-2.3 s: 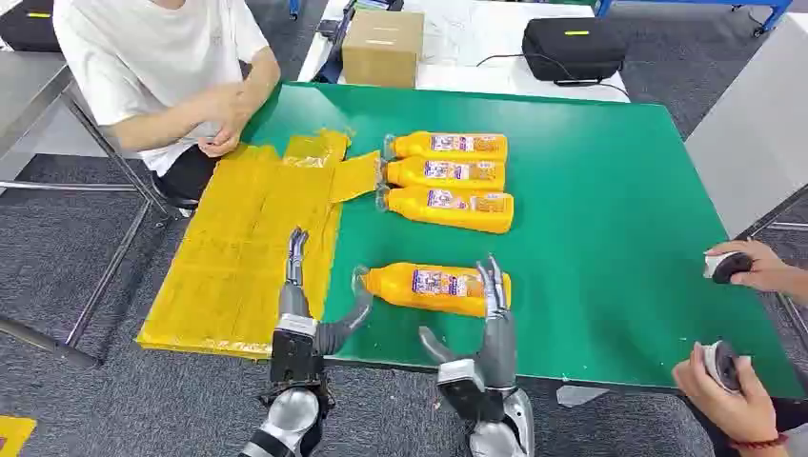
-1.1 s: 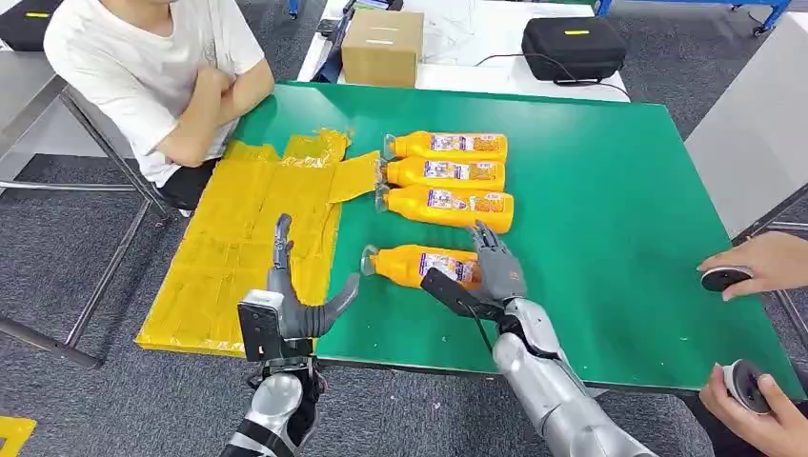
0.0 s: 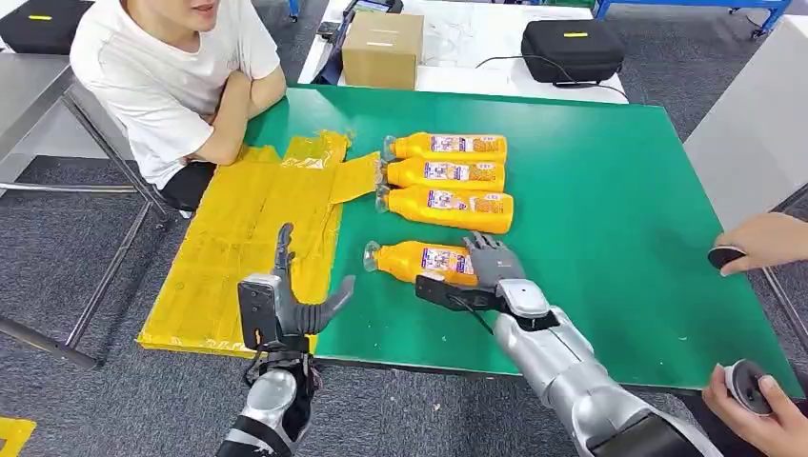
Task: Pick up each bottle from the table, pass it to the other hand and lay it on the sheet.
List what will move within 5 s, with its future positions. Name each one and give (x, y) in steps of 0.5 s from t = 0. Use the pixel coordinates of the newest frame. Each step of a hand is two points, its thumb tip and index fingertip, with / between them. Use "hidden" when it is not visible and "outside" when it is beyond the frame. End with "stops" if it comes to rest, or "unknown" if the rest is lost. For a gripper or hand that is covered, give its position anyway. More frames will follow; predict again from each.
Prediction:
orange detergent bottle: (442, 264) (461, 258) (433, 246) (397, 243) (346, 267) (308, 295) (295, 296) (283, 297) (302, 295) (317, 285) (302, 262)
left robot hand: (351, 276)/(288, 223) (353, 276)/(293, 223) (364, 304)/(321, 244) (377, 331)/(340, 256) (381, 340)/(328, 262) (362, 333)/(300, 273) (339, 337)/(283, 276) (316, 342)/(266, 279) (321, 343)/(273, 278) (328, 334)/(281, 269) (311, 306)/(269, 249)
right robot hand: (444, 285)/(465, 239) (470, 279)/(490, 246) (434, 295)/(463, 252) (397, 307)/(430, 256) (360, 324)/(383, 264) (335, 347)/(346, 276) (321, 357)/(332, 274) (306, 366)/(318, 272) (311, 364)/(333, 286) (338, 356)/(353, 298) (377, 354)/(369, 285)
operator's right hand: (721, 273)/(715, 244) (739, 280)/(713, 261) (761, 308)/(727, 311) (779, 363)/(737, 369) (794, 422)/(751, 427) (803, 419)/(773, 446) (803, 410)/(781, 436) (803, 401)/(790, 427) (802, 368)/(784, 389) (802, 332)/(779, 348) (804, 322)/(785, 338)
operator's left hand: (764, 379)/(718, 367) (768, 386)/(721, 370) outside outside (773, 441)/(742, 451) outside outside outside outside outside outside

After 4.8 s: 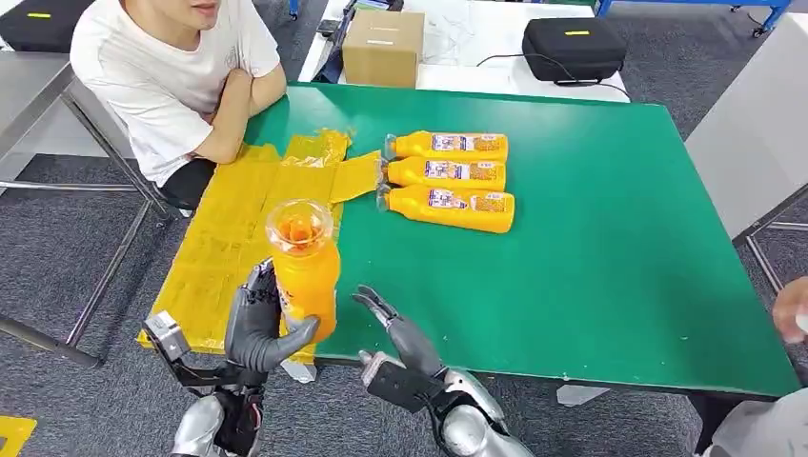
orange detergent bottle: (304, 273) (298, 246) (295, 254) (291, 262) (288, 270) (288, 270) (281, 256) (256, 192) (264, 168) stops
orange detergent bottle: (448, 208) (448, 208) (449, 209) (449, 210) (449, 211) (465, 294) (470, 300) (470, 300) (466, 286) (459, 279) (459, 278)
left robot hand: (316, 321)/(271, 259) (304, 284)/(266, 235) (305, 290)/(275, 234) (306, 296)/(283, 232) (307, 302)/(292, 231) (315, 300)/(276, 213) (274, 285)/(191, 189) (233, 297)/(114, 198) (249, 293)/(145, 188) (267, 290)/(175, 183) (282, 295)/(203, 189)
right robot hand: (362, 355)/(353, 295) (399, 352)/(393, 269) (433, 351)/(437, 264) (468, 349)/(481, 260) (502, 347)/(525, 255) (490, 345)/(512, 258) (453, 338)/(485, 263) (493, 330)/(524, 265) (494, 303)/(516, 248) (491, 291)/(504, 245) (493, 290)/(503, 250)
left hand of person in white shirt: (240, 72)/(249, 77) (240, 72)/(249, 77) (306, 108)/(318, 120) (373, 144)/(387, 162) (439, 181)/(456, 205) (453, 262)/(467, 287) (416, 249)/(411, 274) (243, 175)/(256, 196) (252, 148)/(266, 171) stops
right hand of person in white shirt: outside outside outside outside (206, 159)/(206, 174) (206, 160)/(207, 173) (204, 159)/(206, 171) (199, 147)/(200, 166) stops
operator's right hand: (804, 322)/(785, 338) outside outside outside (803, 278)/(790, 276) (793, 263)/(775, 262) (746, 262)/(723, 236) (719, 262)/(695, 238) (717, 276)/(694, 251) (719, 283)/(698, 257) (727, 274)/(703, 253)
operator's left hand: outside (684, 425)/(645, 427) (712, 415)/(670, 405) (739, 404)/(695, 384) (766, 394)/(720, 362) (800, 407)/(770, 412) outside outside outside outside outside

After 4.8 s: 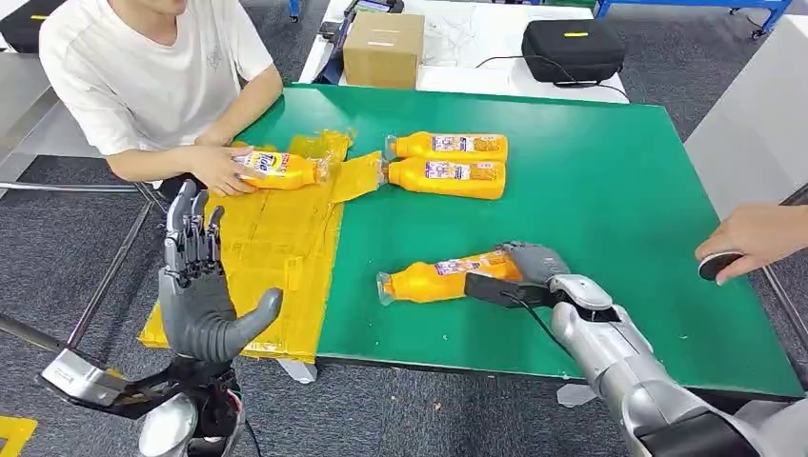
orange detergent bottle: (457, 276) (462, 280) (448, 279) (473, 264) (418, 259) (334, 277) (302, 268) (276, 283) (250, 299) (239, 314) (225, 307)
left robot hand: (276, 290)/(191, 182) (289, 302)/(222, 199) (271, 309)/(193, 227) (284, 336)/(232, 250) (315, 363)/(263, 265) (340, 361)/(283, 276) (321, 341)/(259, 265) (318, 342)/(253, 254) (312, 346)/(246, 247) (301, 348)/(256, 262) (284, 323)/(252, 278)
right robot hand: (490, 288)/(500, 246) (499, 294)/(508, 255) (478, 323)/(487, 271) (480, 318)/(500, 259) (423, 314)/(451, 258) (363, 327)/(370, 266) (323, 318)/(339, 259) (314, 324)/(315, 262) (303, 331)/(294, 265) (296, 340)/(287, 276) (285, 351)/(271, 273)
operator's right hand: (717, 282)/(697, 255) (742, 264)/(713, 251) (793, 249)/(751, 270) (798, 331)/(773, 361) (804, 381)/(786, 413) (805, 404)/(798, 432) outside outside outside outside outside

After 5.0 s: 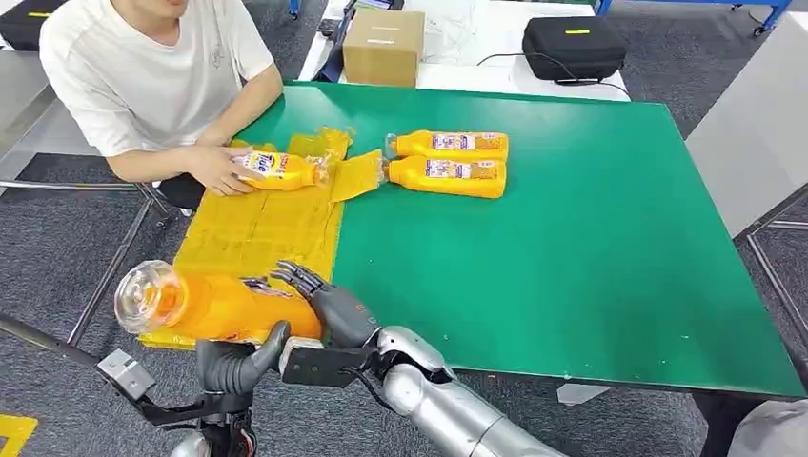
orange detergent bottle: (225, 307) (223, 297) (231, 288) (268, 288) (246, 284) (265, 252) (277, 246) (276, 261) (281, 270) (283, 260) (271, 243)
orange detergent bottle: (444, 175) (444, 175) (444, 175) (444, 175) (448, 181) (453, 280) (457, 304) stops
left robot hand: (284, 323)/(252, 278) (287, 316)/(258, 270) (289, 303)/(246, 268) (283, 319)/(240, 263) (259, 307)/(250, 255) (266, 271)/(277, 222) (276, 271)/(290, 215) (266, 286)/(286, 230) (256, 298)/(282, 237) (272, 281)/(292, 219) (285, 249)/(298, 177)
right robot hand: (285, 351)/(271, 273) (289, 351)/(276, 270) (289, 346)/(283, 276) (338, 361)/(337, 287) (355, 367)/(355, 297) (356, 373)/(346, 293) (356, 356)/(344, 284) (353, 347)/(337, 277) (346, 341)/(333, 276) (349, 341)/(337, 277) (352, 349)/(338, 284)
left hand of person in white shirt: (251, 150)/(263, 177) (251, 150)/(263, 177) (250, 148)/(260, 174) (326, 129)/(341, 131) (444, 157)/(460, 173) (455, 251)/(463, 275) (468, 246)/(468, 276) (427, 139)/(443, 153) (235, 107)/(256, 105) (158, 175)/(180, 197) (189, 204)/(205, 224)
right hand of person in white shirt: (198, 141)/(199, 162) (198, 141)/(199, 162) (198, 141)/(199, 162) outside outside outside outside outside (218, 144)/(200, 157) stops
operator's right hand: outside outside (804, 385)/(794, 410) (804, 360)/(794, 385) outside outside outside outside outside outside (805, 290)/(799, 309)
operator's left hand: outside outside outside outside (776, 427)/(732, 420) (723, 367)/(674, 368) (697, 379)/(653, 386) (702, 390)/(657, 397) (741, 376)/(692, 378) (786, 380)/(744, 373) (801, 400)/(776, 418)

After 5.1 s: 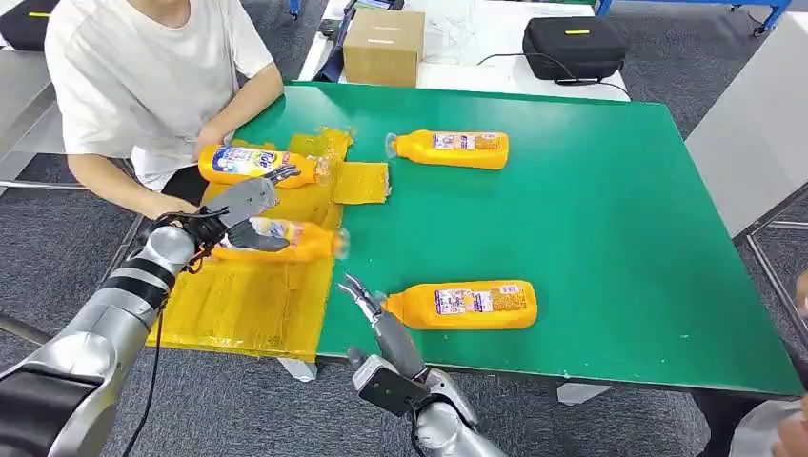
orange detergent bottle: (269, 240) (252, 200) stops
orange detergent bottle: (457, 304) (457, 304) (457, 304) (457, 304) (457, 304) (457, 304) (457, 297) (457, 295) (440, 302) (412, 277) (336, 260)
left robot hand: (288, 242)/(299, 169) (280, 249)/(279, 167) (262, 275)/(237, 183) (269, 288)/(244, 189) (277, 295)/(252, 195) (288, 302)/(266, 202) (290, 298)/(271, 199) (293, 292)/(274, 192) (284, 316)/(240, 207) (295, 358)/(251, 253) (334, 372)/(291, 279)
right robot hand: (352, 351)/(338, 285) (386, 337)/(390, 264) (464, 326)/(475, 248) (474, 339)/(482, 273) (484, 332)/(498, 273) (490, 318)/(499, 264) (492, 316)/(501, 270) (494, 316)/(501, 270) (480, 343)/(489, 288) (442, 334)/(465, 270) (380, 319)/(399, 249)
left hand of person in white shirt: (196, 210)/(210, 230) (196, 188)/(192, 213) (174, 217)/(169, 239) (188, 217)/(186, 235) (188, 215)/(186, 236) (189, 215)/(187, 236) (189, 215)/(188, 235) (189, 212)/(188, 234) (141, 148)/(150, 151) (150, 153)/(165, 150) (188, 188)/(189, 224)
right hand of person in white shirt: (220, 144)/(198, 159) (218, 144)/(195, 165) (212, 146)/(188, 177) stops
operator's right hand: (805, 290)/(799, 309) outside outside (801, 261)/(774, 261) (796, 287)/(767, 265) (788, 292)/(761, 266) (785, 294)/(759, 271) (803, 252)/(780, 256) (802, 268)/(778, 279) (802, 328)/(777, 343) (804, 394)/(789, 405)

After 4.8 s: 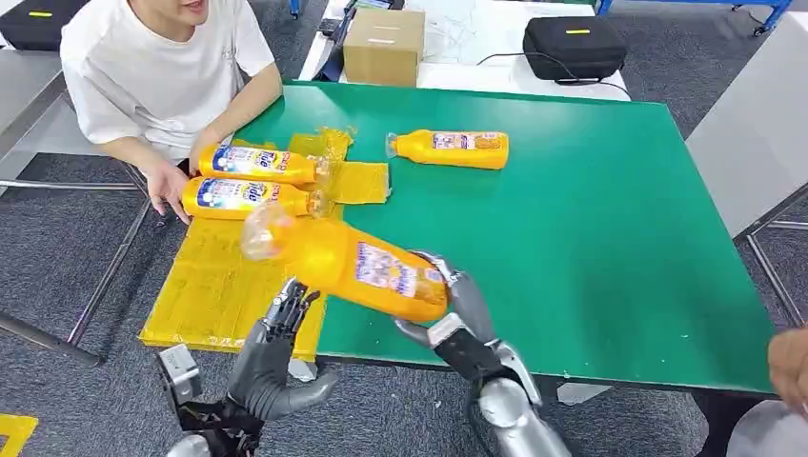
orange detergent bottle: (351, 264) (314, 255) (276, 276) (237, 302) (220, 310) (233, 302) (242, 280) (248, 254) (254, 229) (260, 232) (273, 237)
orange detergent bottle: (448, 149) (448, 149) (448, 149) (448, 149) (448, 149) (448, 149) (450, 151) (453, 153) (455, 155) (462, 238) (447, 286)
left robot hand: (335, 375)/(295, 280) (333, 367)/(285, 278) (323, 358)/(280, 259) (312, 349)/(275, 238) (300, 348)/(257, 265) (309, 346)/(267, 272) (293, 322)/(263, 252) (269, 292)/(254, 227) (245, 262)/(245, 202) (245, 256)/(256, 202) (259, 268)/(268, 213)
right robot hand: (395, 321)/(412, 251) (358, 316)/(379, 247) (337, 338)/(344, 263) (317, 363)/(308, 283) (301, 372)/(294, 286) (305, 375)/(301, 269) (326, 375)/(320, 272) (351, 372)/(342, 280) (375, 370)/(363, 289) (381, 372)/(364, 289) (383, 364)/(361, 281)
left hand of person in white shirt: (191, 183)/(188, 222) (185, 195)/(189, 227) (180, 211)/(185, 238) (174, 227)/(179, 250) (174, 234)/(178, 258) (172, 229)/(173, 254) (246, 203)/(251, 226) (340, 172)/(350, 192) (433, 141)/(449, 158) (475, 218)/(465, 233) (468, 272)/(446, 287)
right hand of person in white shirt: (212, 146)/(192, 174) (212, 146)/(192, 175) (213, 146)/(193, 174) (213, 145)/(194, 173) (213, 145)/(195, 171) (213, 145)/(196, 170) (216, 144)/(198, 165) (219, 143)/(202, 159) (222, 142)/(205, 153) stops
operator's right hand: (803, 385)/(783, 394) (806, 407)/(799, 423) outside outside outside outside outside outside outside outside outside
operator's left hand: outside outside outside outside outside outside outside outside (732, 449)/(675, 448) (702, 423)/(653, 428) (659, 426)/(618, 436)

